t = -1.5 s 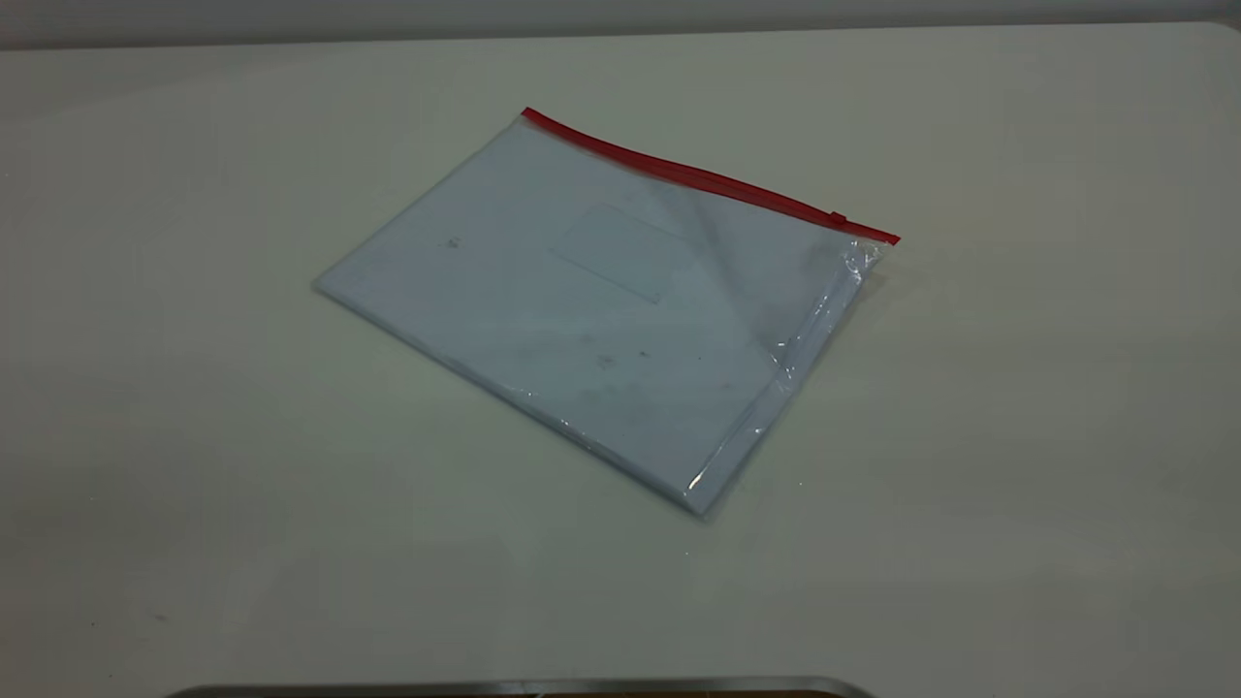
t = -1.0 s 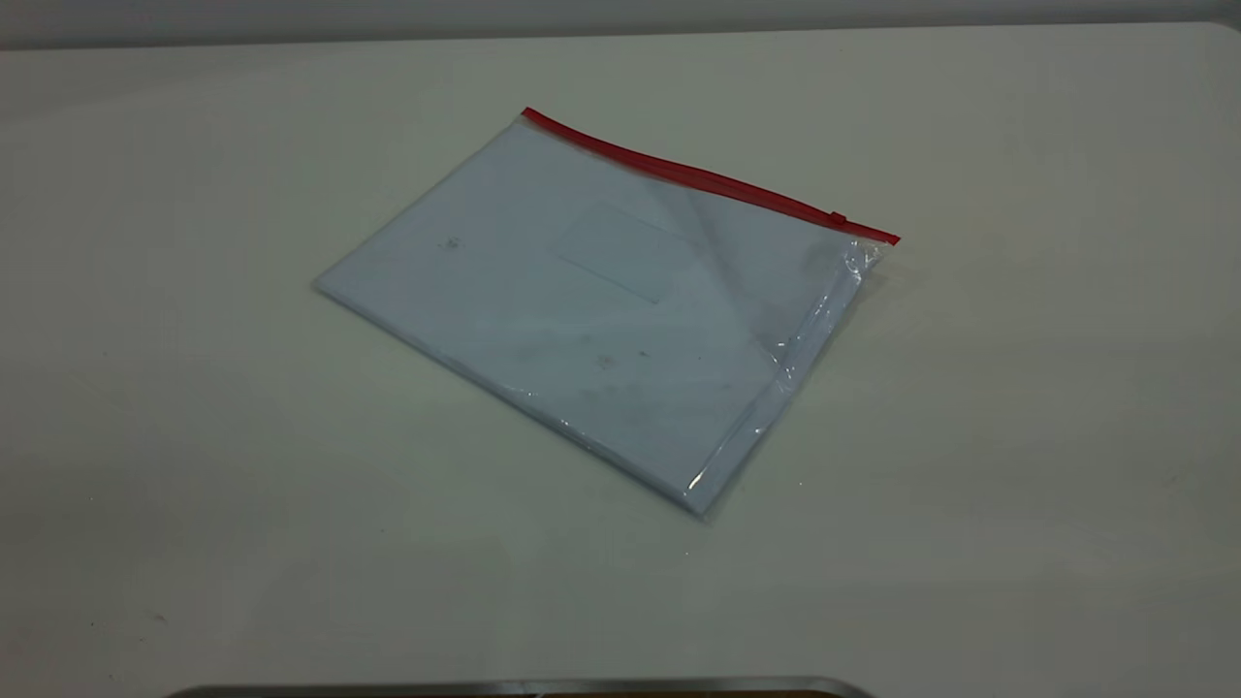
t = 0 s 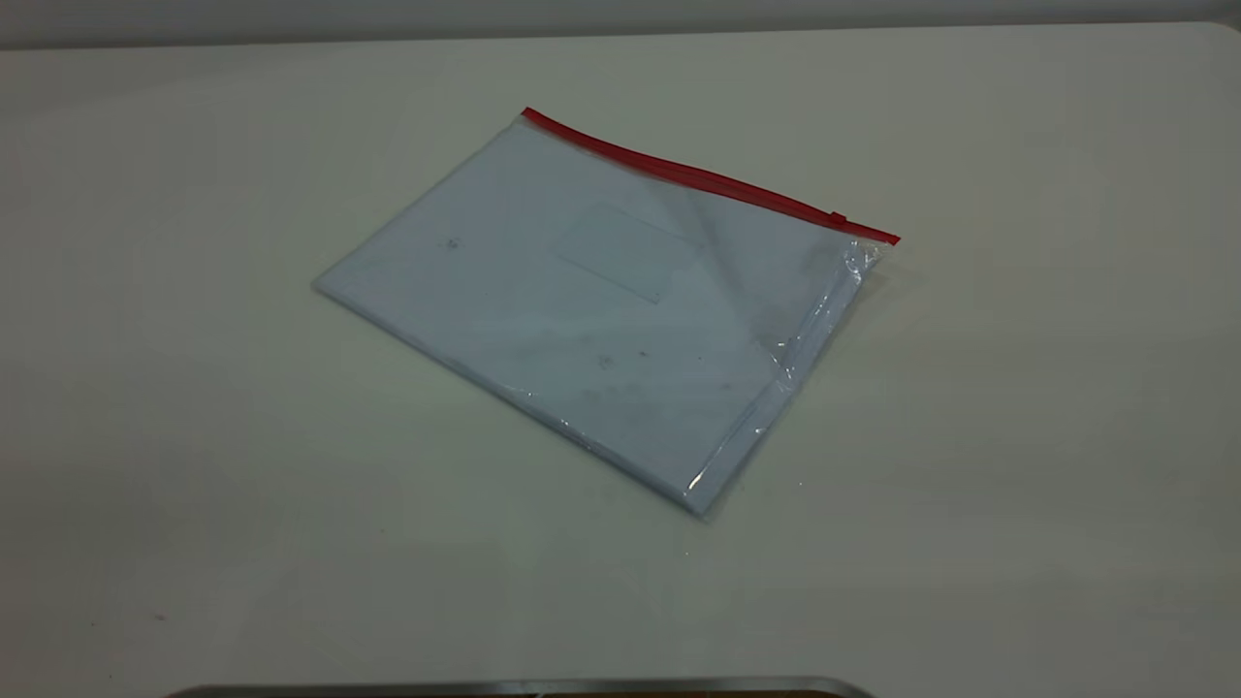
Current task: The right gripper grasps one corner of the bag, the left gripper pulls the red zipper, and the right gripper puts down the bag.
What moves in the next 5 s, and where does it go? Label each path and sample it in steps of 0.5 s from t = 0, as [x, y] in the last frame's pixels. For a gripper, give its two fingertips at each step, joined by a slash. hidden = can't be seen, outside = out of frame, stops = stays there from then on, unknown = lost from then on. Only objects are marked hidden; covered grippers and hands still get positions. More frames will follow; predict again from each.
robot's left gripper: outside outside outside outside outside outside outside outside outside outside outside/[560, 32]
robot's right gripper: outside outside outside outside [1014, 243]/[1090, 249] [895, 267]/[953, 276] [852, 280]/[902, 287] [806, 270]/[846, 278] [800, 252]/[809, 254] [818, 219]/[819, 218] [794, 173]/[794, 171]

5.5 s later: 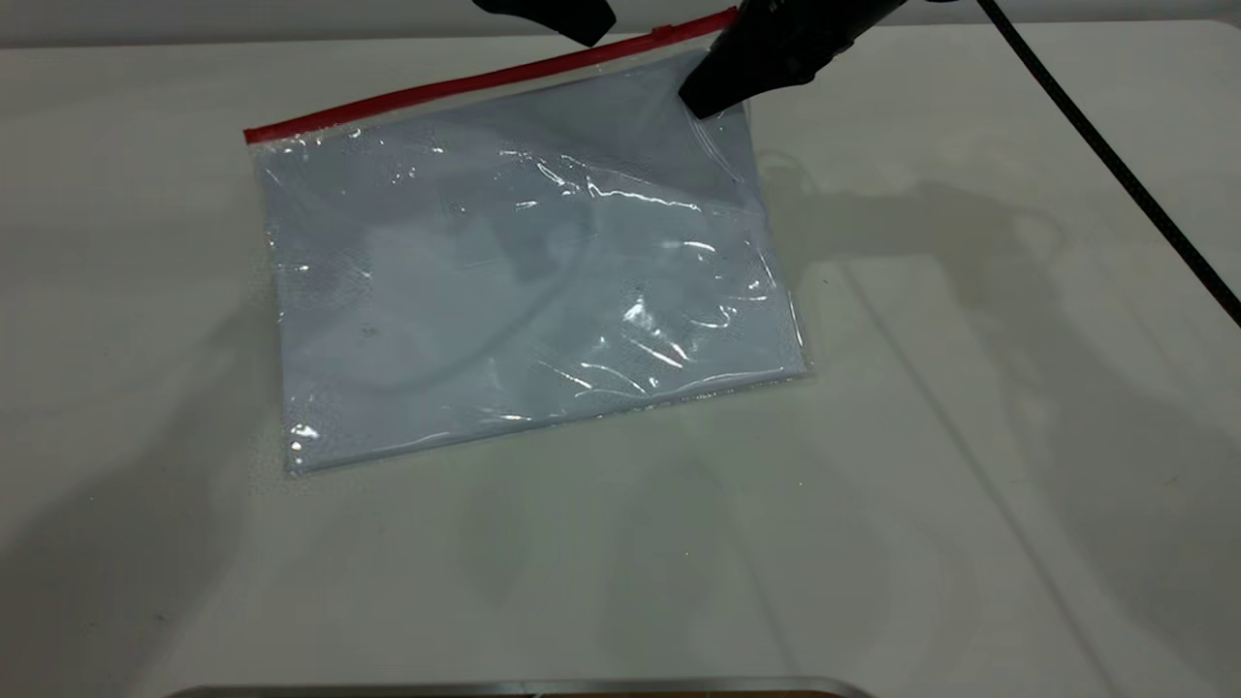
clear plastic bag with red zipper: [524, 248] [525, 248] [525, 248] [525, 248] [527, 248] [624, 240] [721, 232] [756, 237] [770, 279] [770, 289] [770, 289]
robot's left gripper: outside/[608, 24] outside/[665, 44] [670, 5]/[683, 48] [682, 7]/[689, 28] [685, 14]/[686, 19] [631, 32]/[632, 36] [550, 91]/[551, 95] [510, 118]/[511, 123] [503, 114]/[509, 139] outside outside
robot's right gripper: [691, 94]/[692, 92] [691, 93]/[691, 91] [690, 93]/[691, 91] [690, 94]/[691, 91] [691, 93]/[692, 91] [764, 64]/[765, 63] [890, 56]/[891, 55] [927, 73]/[928, 72] [930, 64]/[950, 60] outside outside

